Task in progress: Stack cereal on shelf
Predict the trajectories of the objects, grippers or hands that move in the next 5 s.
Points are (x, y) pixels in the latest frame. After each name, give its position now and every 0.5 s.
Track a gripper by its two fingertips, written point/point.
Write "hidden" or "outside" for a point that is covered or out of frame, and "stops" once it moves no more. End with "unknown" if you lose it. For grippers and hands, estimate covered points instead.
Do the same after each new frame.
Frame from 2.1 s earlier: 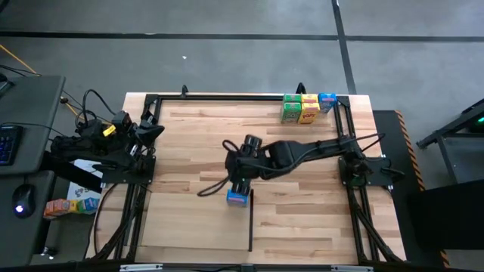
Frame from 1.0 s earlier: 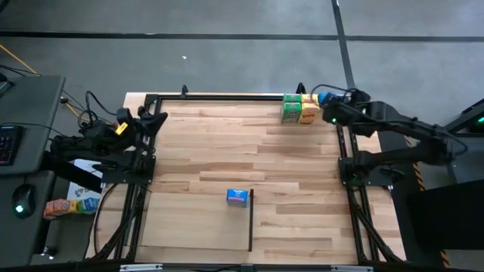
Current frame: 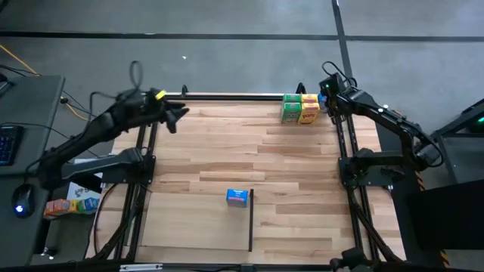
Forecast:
blue cereal box: (327, 103) (327, 103) (327, 102) (327, 100) (327, 88) (308, 89) (266, 129) (244, 181) (236, 215) (235, 217) (236, 212)
robot's left gripper: (185, 106)/(189, 109) (193, 97)/(197, 101) (194, 99)/(197, 104) (194, 100)/(197, 104) (180, 79)/(183, 85) (184, 83)/(183, 89) (183, 83)/(180, 88) (183, 81)/(181, 85) (196, 110)/(193, 116) (197, 112)/(195, 118) (197, 108)/(196, 114)
robot's right gripper: (325, 95)/(328, 106) (326, 89)/(326, 100) (328, 92)/(328, 103) (325, 97)/(326, 104) (332, 86)/(333, 90) (308, 70)/(309, 71) (265, 132)/(265, 130) (246, 185)/(246, 181) (234, 217)/(235, 212) stops

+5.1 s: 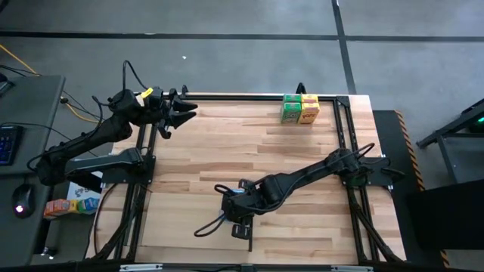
blue cereal box: (237, 198) hidden (253, 197) (253, 197) hidden hidden hidden hidden hidden hidden (253, 197)
blue cereal box: (237, 211) hidden hidden hidden hidden hidden hidden hidden (252, 209) stops
wooden shelf: (198, 221) (201, 221) (211, 220) stops
robot's right gripper: (233, 216)/(234, 211) (237, 213)/(237, 208) (251, 212)/(252, 206) (251, 213)/(252, 208) (250, 214)/(251, 206) (250, 215)/(252, 204) (248, 216)/(250, 205) (224, 208)/(225, 203) (230, 205)/(230, 205) (231, 204)/(231, 204) (257, 155)/(257, 155)

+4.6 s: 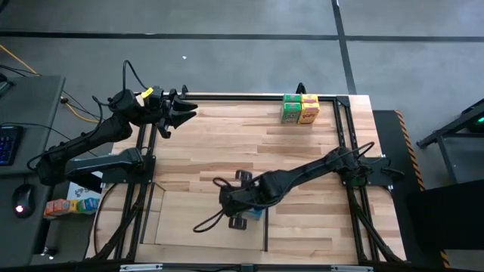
robot's left gripper: (197, 107)/(196, 113) (197, 107)/(196, 113) (199, 106)/(198, 112) (209, 95)/(209, 98) (215, 91)/(215, 94) stops
robot's right gripper: (229, 199)/(229, 199) (261, 152)/(261, 152) (294, 149)/(299, 147) (308, 114)/(317, 116) (315, 106)/(316, 106) (311, 105)/(311, 105) (310, 104)/(310, 104) (310, 112)/(310, 112) (311, 107)/(311, 107) (312, 95)/(315, 94) (305, 109)/(316, 100)

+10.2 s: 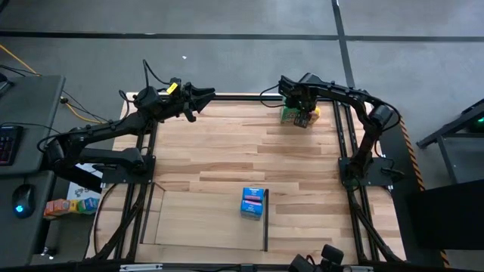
yellow cereal box: (309, 115) (314, 120) (292, 137) (252, 146) (240, 150) (233, 152) (230, 154) (227, 156) (225, 156) stops
robot's left gripper: (215, 90)/(215, 94) (215, 90)/(215, 94) (211, 85)/(211, 89) (208, 87)/(205, 93) (201, 108)/(200, 120) (212, 137)/(210, 150) (220, 152)/(216, 164) (220, 155)/(218, 161) (212, 142)/(211, 146) (215, 137)/(214, 141) (219, 161)/(218, 165)
robot's right gripper: (308, 116)/(310, 110) (315, 118)/(317, 114) (297, 134)/(299, 131) (255, 145)/(257, 141) (243, 147)/(246, 143) (230, 157)/(233, 152) (230, 156)/(233, 152) (230, 159)/(232, 153) (247, 154)/(252, 144) (271, 158)/(276, 146) (271, 161)/(278, 149)

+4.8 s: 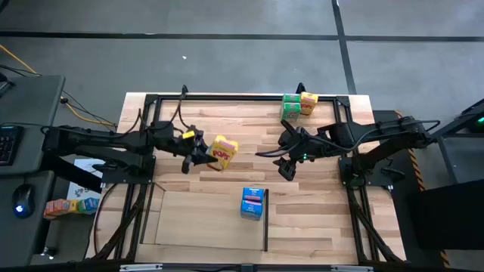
yellow cereal box: (222, 153) (224, 159) (223, 163) (222, 165) (222, 164) (225, 166) (225, 183) (227, 197) (228, 203) (226, 204) (217, 195)
robot's left gripper: (218, 156)/(217, 159) (221, 162)/(220, 166) (221, 165)/(219, 169) (220, 167)/(218, 171) (221, 163)/(219, 167) (226, 166)/(224, 170) (225, 182)/(222, 186) (224, 196)/(222, 200) (228, 202)/(223, 208) (229, 200)/(222, 210) (229, 196)/(221, 207)

